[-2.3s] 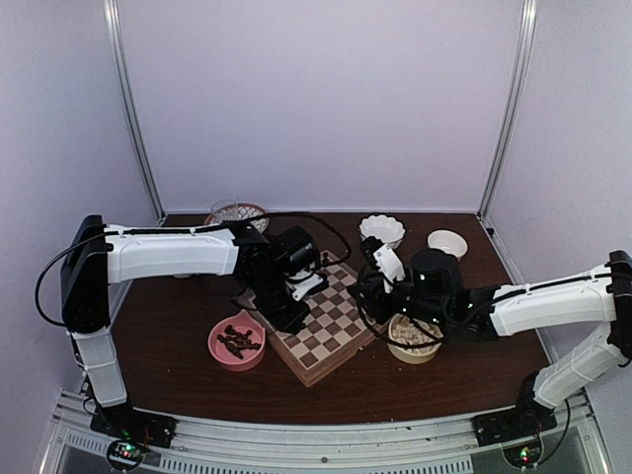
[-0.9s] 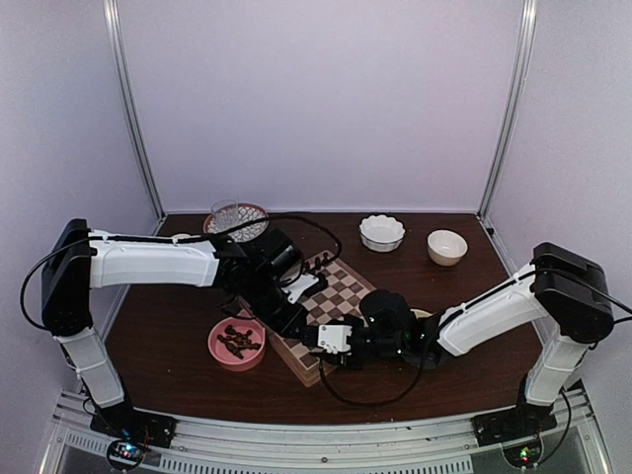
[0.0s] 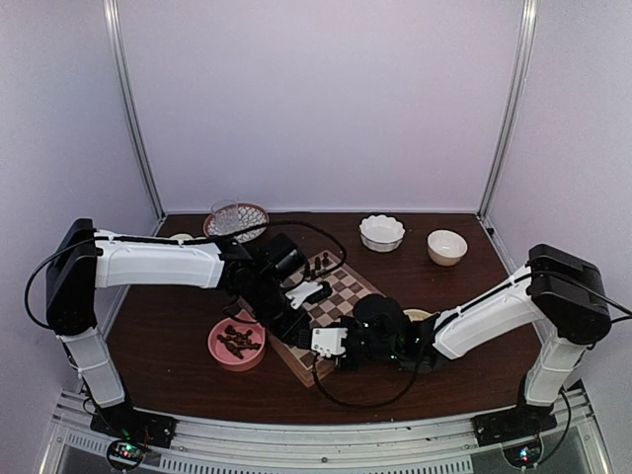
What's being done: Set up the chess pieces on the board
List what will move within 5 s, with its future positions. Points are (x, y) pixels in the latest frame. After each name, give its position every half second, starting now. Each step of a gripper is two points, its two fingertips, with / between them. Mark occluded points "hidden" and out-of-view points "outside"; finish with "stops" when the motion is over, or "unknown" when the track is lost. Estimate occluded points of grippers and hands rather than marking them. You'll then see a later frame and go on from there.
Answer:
robot's left gripper: (308, 346)/(310, 347) (290, 325)/(304, 335) (275, 305)/(291, 315) (275, 297)/(291, 308) (273, 296)/(289, 306) (268, 294)/(285, 305) (226, 275)/(263, 290) (218, 274)/(256, 287) (220, 275)/(258, 288) stops
robot's right gripper: (310, 346)/(311, 339) (309, 338)/(310, 333) (317, 324)/(319, 320) (320, 327)/(326, 318) (319, 323)/(326, 312) (316, 306)/(330, 292) (322, 308)/(338, 295) (319, 323)/(331, 312) (322, 327)/(328, 321) (326, 319)/(329, 317) (343, 281)/(346, 280)

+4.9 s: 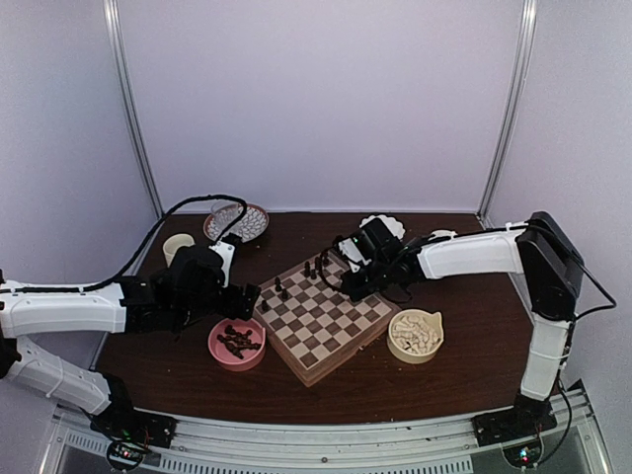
robot's left gripper: (223, 277)/(259, 290) (226, 278)/(261, 292) (227, 279)/(261, 292) (228, 278)/(262, 292) (229, 278)/(263, 292) (230, 279)/(263, 293) (240, 295)/(258, 304) (228, 302)/(242, 309) (228, 319)/(241, 325) stops
robot's right gripper: (344, 288)/(346, 287) (336, 270)/(338, 269) (333, 266)/(335, 265) (331, 265)/(335, 263) (332, 265)/(337, 263) (330, 268)/(340, 264) (338, 261)/(350, 253) (367, 278)/(375, 274) (372, 273)/(381, 269) stops

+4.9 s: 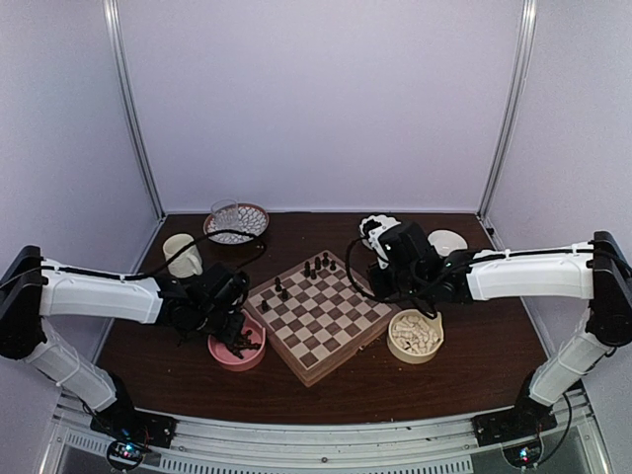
robot's left gripper: (227, 320)/(238, 325) (228, 322)/(236, 326) (229, 324)/(233, 327) (230, 317)/(235, 319) (238, 312)/(241, 313) (294, 309)/(297, 311) (309, 313)/(318, 319) (287, 285)/(303, 296) (241, 267)/(262, 274) (236, 266)/(258, 273) (236, 266)/(258, 273)
robot's right gripper: (369, 272)/(379, 267) (368, 273)/(377, 268) (368, 273)/(377, 268) (367, 273)/(376, 269) (367, 274)/(376, 270) (369, 273)/(381, 268) (364, 279)/(380, 271) (346, 296)/(360, 286) (314, 315)/(326, 304) (309, 322)/(318, 314) (310, 321)/(315, 316)

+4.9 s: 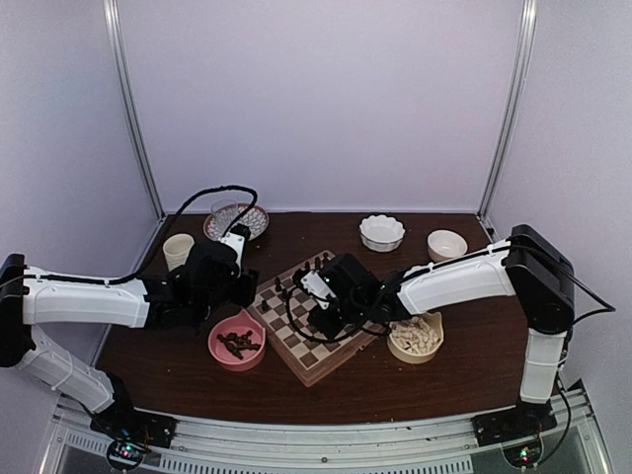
robot's left gripper: (236, 266)/(258, 273) (236, 266)/(258, 273) (235, 268)/(258, 275) (234, 269)/(257, 277) (235, 270)/(257, 278) (235, 269)/(258, 277) (235, 270)/(258, 278) (235, 270)/(258, 278) (235, 270)/(258, 278) (235, 270)/(258, 278) (231, 278)/(253, 287)
robot's right gripper: (310, 321)/(315, 316) (314, 316)/(316, 314) (328, 293)/(331, 291) (333, 260)/(336, 259) (324, 265)/(327, 264) (323, 268)/(326, 267) (323, 271)/(327, 269) (324, 271)/(328, 269) (323, 269)/(328, 267) (321, 270)/(329, 267) (314, 276)/(323, 271)

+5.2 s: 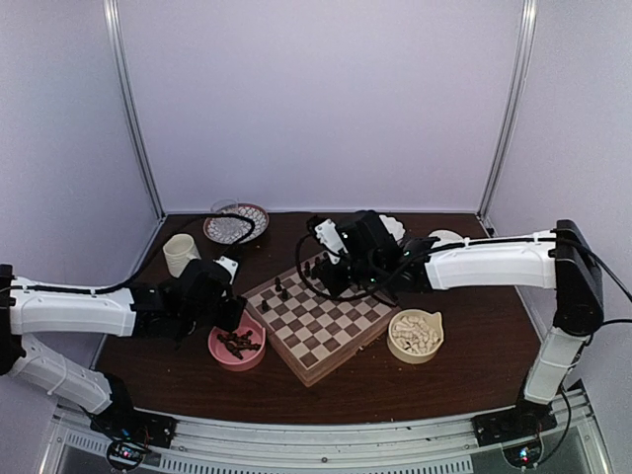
dark chess pawn: (223, 339) hidden hidden hidden hidden hidden hidden hidden hidden (311, 328) hidden
robot's left gripper: (225, 294)/(245, 303) (221, 323)/(236, 333) (228, 333)/(235, 338) (226, 325)/(233, 329) (233, 336)/(238, 339) (231, 323)/(234, 325) (261, 314)/(263, 316) (313, 317)/(316, 319) (312, 319)/(323, 329) (304, 307)/(319, 319) (273, 286)/(287, 294)
robot's right gripper: (315, 271)/(325, 264) (324, 286)/(335, 279) (324, 286)/(334, 279) (322, 287)/(333, 280) (321, 288)/(331, 281) (318, 290)/(330, 281) (334, 269)/(371, 250) (343, 298)/(378, 282) (345, 292)/(381, 277) (346, 294)/(374, 281) (326, 300)/(344, 288)

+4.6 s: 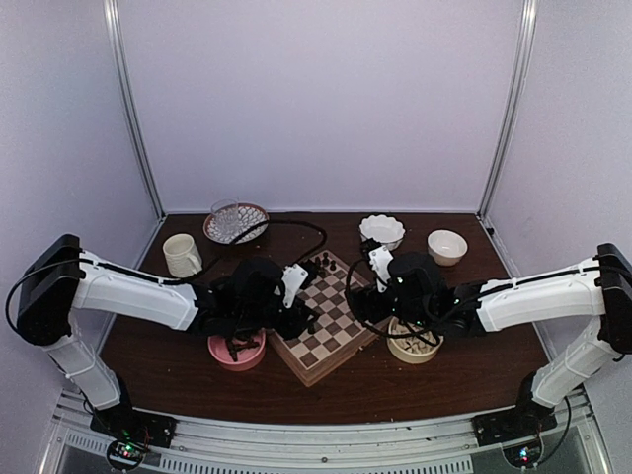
robot's left gripper: (304, 305)/(318, 317) (265, 282)/(279, 289) (231, 276)/(248, 280) stops
robot's right gripper: (346, 294)/(374, 281) (321, 306)/(339, 293) (309, 334)/(322, 321) (308, 331)/(317, 323) (311, 328)/(314, 325) (311, 301)/(314, 299) (298, 280)/(302, 277) (301, 279)/(304, 277) (302, 282)/(306, 280) stops

